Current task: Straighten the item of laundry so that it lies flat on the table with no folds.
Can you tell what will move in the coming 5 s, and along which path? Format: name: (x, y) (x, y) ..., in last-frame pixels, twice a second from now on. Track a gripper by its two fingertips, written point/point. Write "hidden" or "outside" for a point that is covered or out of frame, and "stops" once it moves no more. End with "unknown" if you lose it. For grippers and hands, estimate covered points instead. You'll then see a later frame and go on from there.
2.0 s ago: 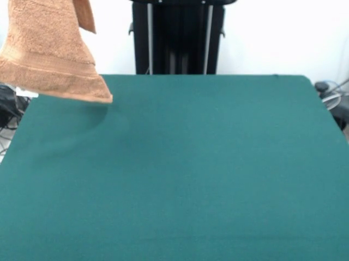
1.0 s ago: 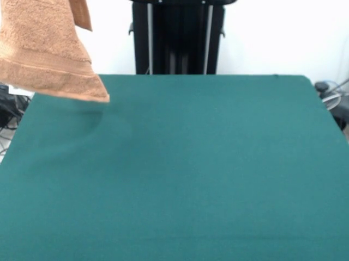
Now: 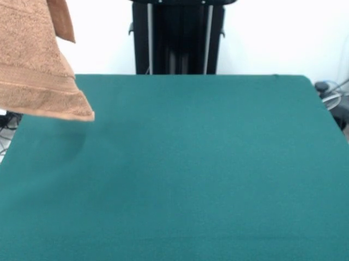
orange towel: (26, 53) (38, 72) (56, 88) (50, 98) (53, 105) (70, 109) (83, 108) (104, 102) (127, 97) (144, 95) (152, 96)

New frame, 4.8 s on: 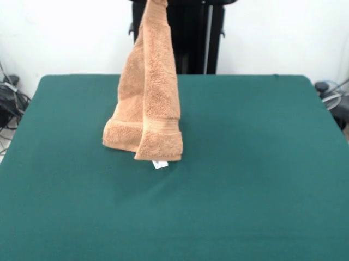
orange towel: (149, 96) (156, 97) (168, 99) (185, 103) (192, 109) (194, 113) (197, 115) (199, 117) (199, 119) stops
gripper: outside outside (189, 1)/(189, 1) (209, 18)/(209, 18) (220, 32)/(220, 32) (229, 43)/(229, 43) (243, 50)/(243, 50) (243, 57)/(243, 57) (245, 68)/(245, 68) (244, 74)/(244, 74) (245, 80)/(245, 80)

